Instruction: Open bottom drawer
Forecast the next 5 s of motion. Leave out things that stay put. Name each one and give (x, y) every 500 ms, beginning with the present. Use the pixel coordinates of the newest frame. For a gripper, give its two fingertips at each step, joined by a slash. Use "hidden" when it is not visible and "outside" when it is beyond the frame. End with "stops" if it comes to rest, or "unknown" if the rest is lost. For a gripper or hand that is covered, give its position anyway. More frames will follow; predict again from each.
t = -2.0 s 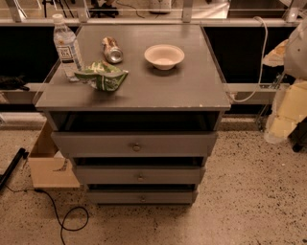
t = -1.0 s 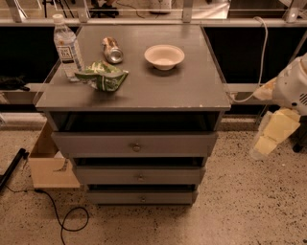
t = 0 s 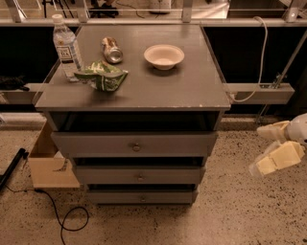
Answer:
robot gripper with yellow fingers: (253, 171)/(257, 130) (254, 176)/(259, 134) (255, 189)/(263, 145) (254, 217)/(275, 169) (251, 226)/(276, 178) (248, 216)/(277, 173) (237, 207)/(271, 177) (227, 211)/(262, 185) (216, 215)/(254, 193) (205, 214)/(245, 195) (197, 213)/(237, 194)

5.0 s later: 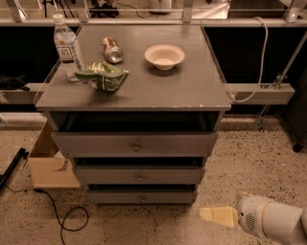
robot gripper with yellow fingers: (197, 213)/(237, 194) (197, 217)/(236, 194) (189, 221)/(231, 196) (177, 206)/(225, 182) (171, 191)/(219, 168) (171, 186)/(216, 165) (172, 185)/(216, 167) (174, 187)/(218, 170) (175, 188)/(220, 171) (175, 193)/(218, 171) (174, 193)/(217, 169)

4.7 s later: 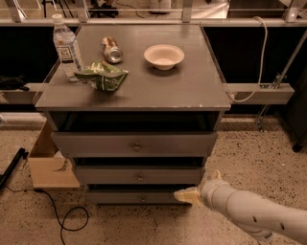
robot gripper with yellow fingers: (175, 195)/(218, 171) (174, 192)/(217, 168) (173, 190)/(215, 167) (173, 189)/(213, 166) (177, 188)/(213, 164) (192, 193)/(218, 159) (196, 197)/(219, 159) (191, 198)/(214, 159) (181, 204)/(202, 165) (172, 210)/(193, 171) (167, 213)/(188, 173)

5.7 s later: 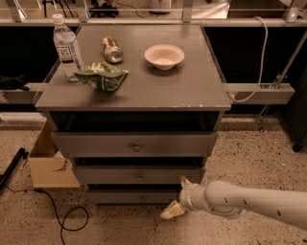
robot gripper with yellow fingers: (161, 216)/(182, 177) (159, 220)/(179, 179) (153, 227)/(171, 187) (149, 235)/(167, 197) (143, 239)/(161, 203) (141, 238)/(159, 204) (142, 238)/(159, 204) (143, 239)/(161, 204) (143, 241)/(161, 205) (141, 243)/(160, 207) (141, 243)/(159, 208)

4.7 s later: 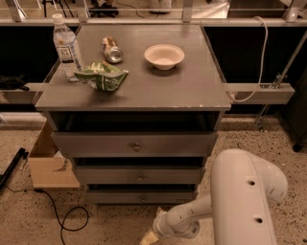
robot gripper with yellow fingers: (141, 243)/(159, 208) (141, 243)/(160, 206) (142, 237)/(162, 199) (143, 228)/(164, 190) (143, 225)/(164, 189) (142, 221)/(164, 186) (141, 216)/(162, 182) (142, 217)/(163, 183) (143, 220)/(164, 185) (144, 222)/(164, 187) (141, 219)/(161, 184)

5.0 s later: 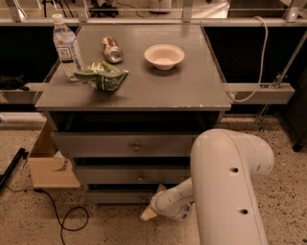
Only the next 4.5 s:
robot gripper with yellow fingers: (141, 219)/(161, 184) (142, 219)/(162, 184) (147, 218)/(166, 184) (151, 215)/(171, 185) (151, 214)/(171, 185) (152, 213)/(174, 185) (156, 210)/(182, 184) (157, 209)/(184, 185) (156, 209)/(182, 185) (154, 209)/(180, 185)

